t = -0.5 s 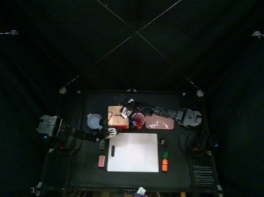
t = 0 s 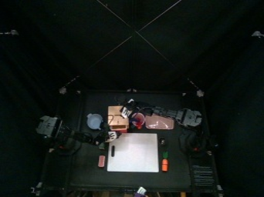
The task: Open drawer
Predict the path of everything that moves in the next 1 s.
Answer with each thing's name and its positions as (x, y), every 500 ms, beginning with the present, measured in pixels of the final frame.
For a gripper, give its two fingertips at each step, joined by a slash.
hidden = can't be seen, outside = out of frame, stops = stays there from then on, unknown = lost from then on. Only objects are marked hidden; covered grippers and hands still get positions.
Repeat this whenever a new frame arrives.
robot's left gripper: (119, 135)/(123, 134) (119, 140)/(123, 139) (118, 141)/(123, 140)

